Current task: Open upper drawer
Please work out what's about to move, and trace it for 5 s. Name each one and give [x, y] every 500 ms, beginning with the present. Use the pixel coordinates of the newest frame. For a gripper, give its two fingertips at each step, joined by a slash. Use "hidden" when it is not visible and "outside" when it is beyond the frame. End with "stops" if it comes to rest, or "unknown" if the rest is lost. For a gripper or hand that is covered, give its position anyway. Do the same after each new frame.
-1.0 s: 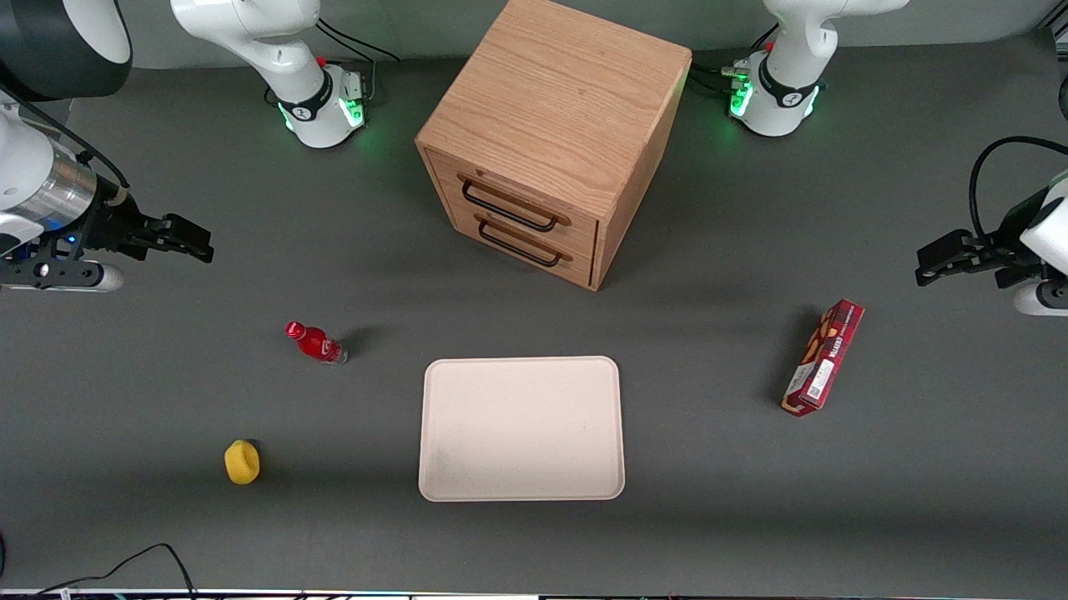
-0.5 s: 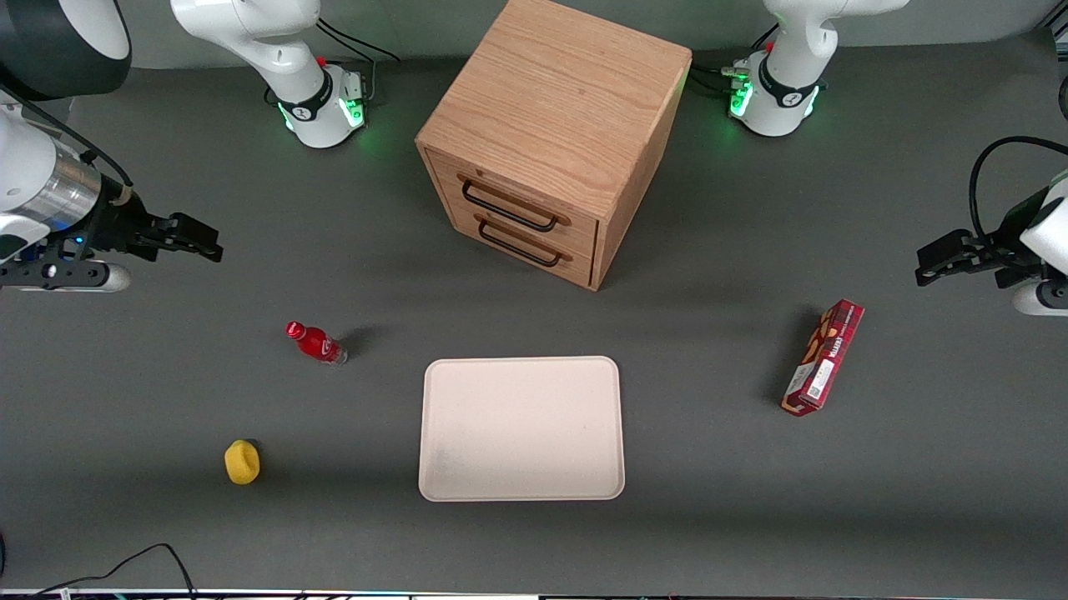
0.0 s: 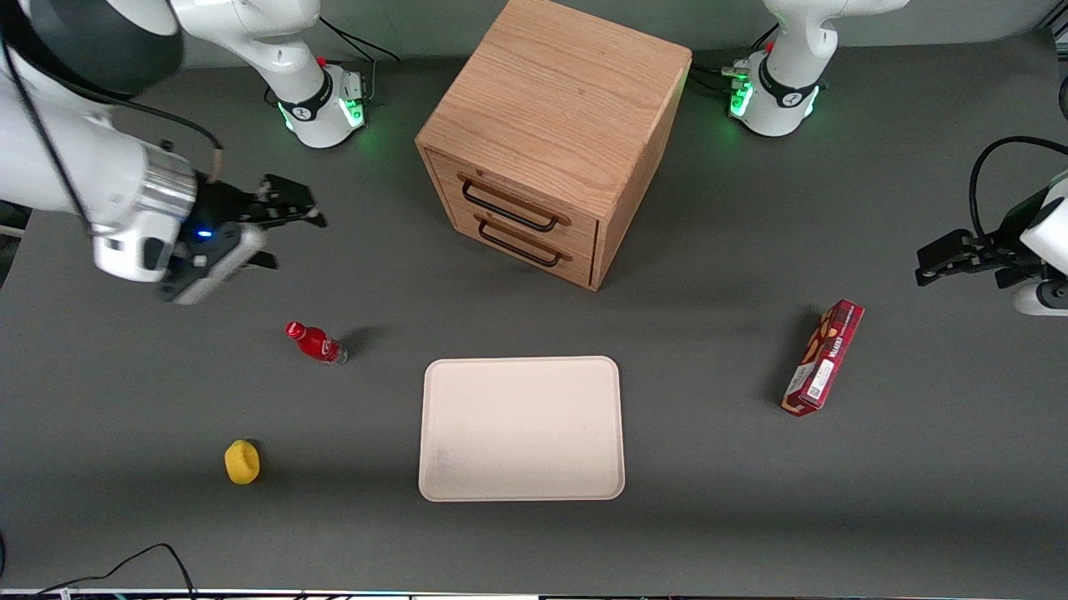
wooden upper drawer with black handle: [552, 132] [552, 132] [552, 132] [552, 132] [551, 134] [536, 160] [513, 202] [499, 226] [486, 249] [475, 269] [474, 271]
gripper: [278, 262]/[323, 224] [428, 276]/[455, 226] [482, 274]/[504, 226] [494, 260]/[513, 213] [496, 257]/[516, 211] [484, 298]/[505, 254] [466, 328]/[489, 285] [449, 353]/[473, 311] [431, 376]/[456, 335] [405, 398]/[430, 356] [401, 404]/[427, 358]

